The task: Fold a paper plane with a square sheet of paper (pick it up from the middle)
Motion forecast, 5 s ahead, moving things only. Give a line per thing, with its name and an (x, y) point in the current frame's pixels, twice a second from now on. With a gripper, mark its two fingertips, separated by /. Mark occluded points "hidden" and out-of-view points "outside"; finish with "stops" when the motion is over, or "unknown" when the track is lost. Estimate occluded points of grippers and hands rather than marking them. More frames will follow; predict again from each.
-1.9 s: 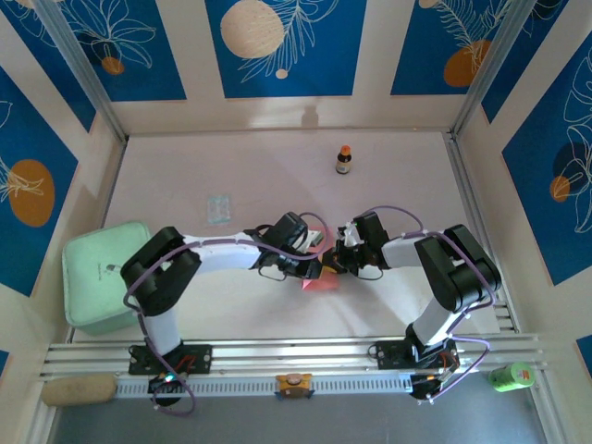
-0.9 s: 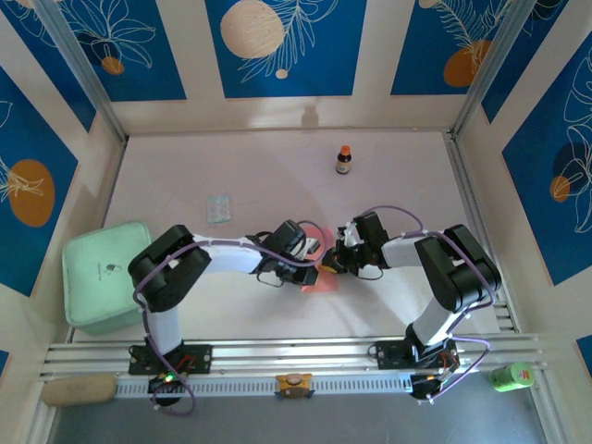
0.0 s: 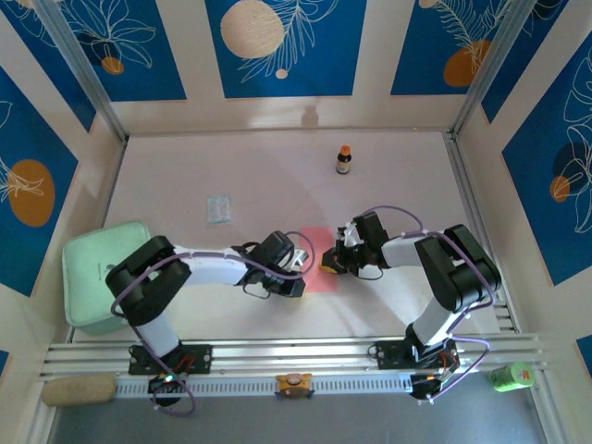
robot's left gripper: (302, 293)/(303, 293) (311, 275)/(311, 275) (312, 279)/(313, 280) (312, 279)/(313, 279) (312, 279)/(313, 279) (312, 279)/(313, 279) (312, 279)/(313, 279) (307, 283)/(308, 283) stops
robot's right gripper: (321, 265)/(322, 265) (321, 265)/(322, 265) (324, 263)/(324, 263) (319, 270)/(319, 270) (327, 263)/(327, 263) (340, 253)/(341, 253) (325, 251)/(325, 251) (324, 264)/(325, 264) (320, 261)/(320, 261) (314, 275)/(314, 275) (326, 264)/(326, 264)

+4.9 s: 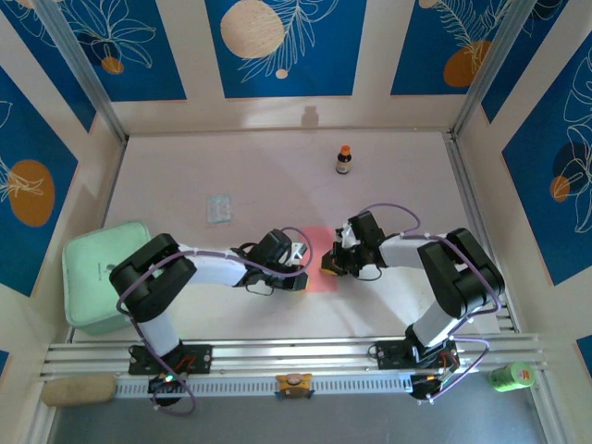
robot's left gripper: (306, 285)/(306, 285) (306, 285)/(306, 285) (306, 285)/(307, 285) (315, 276)/(315, 276) (311, 284)/(312, 284) (303, 291)/(304, 291) (310, 280)/(311, 281) (310, 283)/(311, 283) (310, 283)/(311, 283) (309, 281)/(310, 281) (313, 268)/(314, 268)
robot's right gripper: (322, 267)/(322, 267) (336, 253)/(336, 253) (326, 258)/(326, 258) (326, 262)/(327, 262) (326, 262)/(327, 262) (326, 261)/(327, 262) (327, 260)/(327, 260) (314, 263)/(315, 263) (328, 259)/(328, 259) (340, 246)/(341, 247) (331, 271)/(340, 277)

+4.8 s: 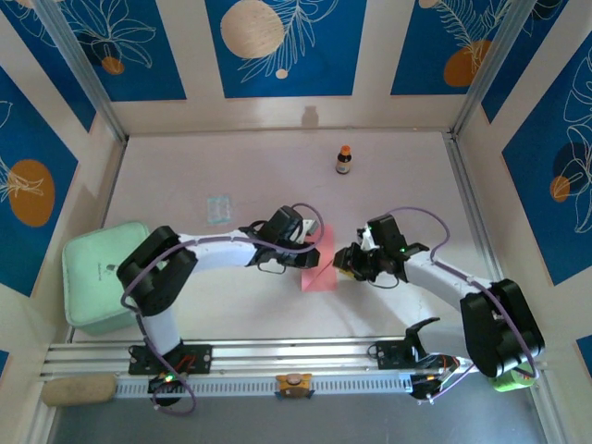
pink sheet of paper: (318, 257) (318, 258) (318, 258) (317, 258) (317, 259) (317, 260) (316, 259) (316, 258) (333, 250) (348, 242) (335, 244)
robot's left gripper: (317, 261)/(318, 261) (311, 271)/(311, 271) (312, 271)/(312, 271) (312, 271)/(312, 271) (312, 271)/(312, 271) (311, 272)/(311, 272) (311, 271)/(311, 272) (309, 269)/(312, 270) (294, 253)/(300, 253) (268, 247)/(276, 248) (241, 244)/(252, 243)
robot's right gripper: (334, 264)/(341, 269) (327, 277)/(337, 283) (324, 276)/(335, 283) (322, 263)/(333, 271) (326, 255)/(333, 263) (327, 257)/(332, 262) (328, 259)/(331, 262) (328, 258)/(329, 258) (334, 239)/(334, 239) (360, 231)/(360, 231) (307, 245)/(311, 243)

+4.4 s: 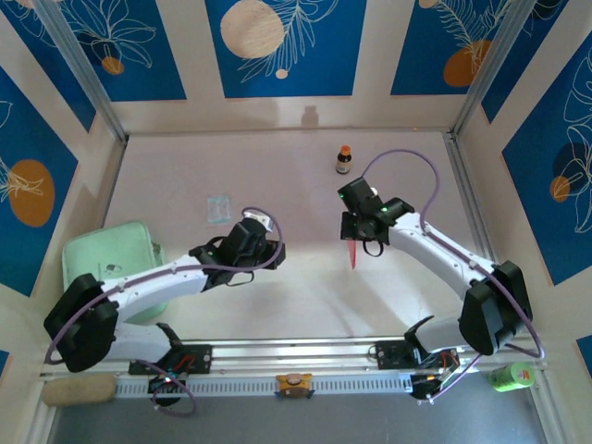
pink sheet of paper: (351, 241) (338, 244) (325, 246) (312, 249) stops
robot's left gripper: (274, 248)/(282, 249) (244, 244)/(254, 243) (238, 246)/(251, 245) (266, 249)/(278, 248) (281, 252)/(292, 249) (284, 262)/(293, 259) (292, 258)/(299, 255) (294, 256)/(301, 253) (297, 253)/(302, 251) (299, 256)/(299, 255) (298, 255)/(298, 255)
robot's right gripper: (357, 228)/(357, 228) (322, 241)/(323, 241) (299, 243)/(310, 242) (331, 246)/(333, 247) (325, 254)/(326, 255) (325, 255)/(326, 255) (325, 255)/(326, 255) (325, 255)/(326, 255) (325, 255)/(326, 255) (325, 249)/(331, 253) (313, 258)/(327, 259)

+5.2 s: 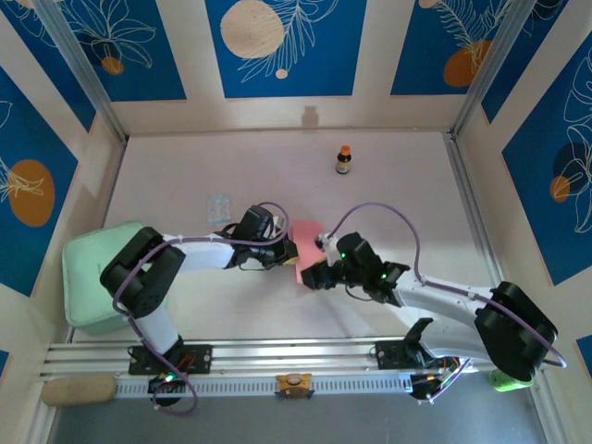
pink sheet of paper: (310, 252) (309, 252) (309, 253) (309, 253) (308, 252) (306, 252) (304, 256) (303, 260) (303, 262) stops
robot's left gripper: (297, 255)/(298, 255) (297, 256)/(297, 256) (296, 256)/(297, 256) (296, 256)/(296, 256) (296, 256)/(296, 256) (290, 256)/(298, 252) (268, 247)/(282, 240) (278, 244)/(283, 242) (296, 245)/(299, 243) (298, 252)/(300, 251) (298, 252)/(300, 251)
robot's right gripper: (303, 272)/(316, 264) (294, 288)/(303, 271) (297, 284)/(305, 268) (299, 276)/(304, 268) (304, 271)/(305, 269) (305, 274)/(305, 273) (301, 269)/(302, 269) (296, 278)/(296, 278) (295, 279)/(295, 278) (299, 279)/(299, 279) (304, 275)/(304, 275)

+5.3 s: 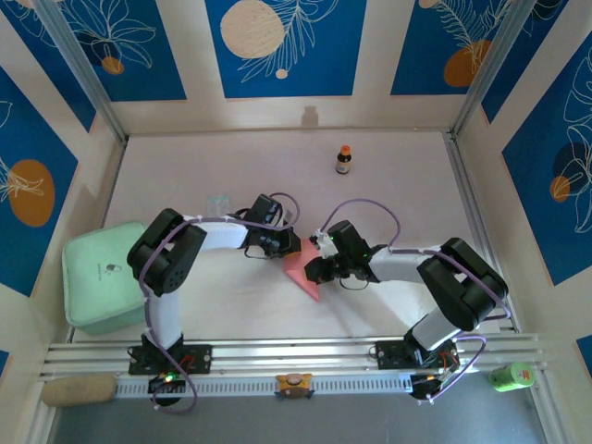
robot's left gripper: (298, 252)/(300, 251) (298, 251)/(300, 251) (298, 251)/(300, 251) (298, 252)/(300, 251) (298, 251)/(300, 251) (298, 251)/(300, 251) (295, 242)/(302, 240) (299, 265)/(299, 265) (305, 267)/(306, 267) stops

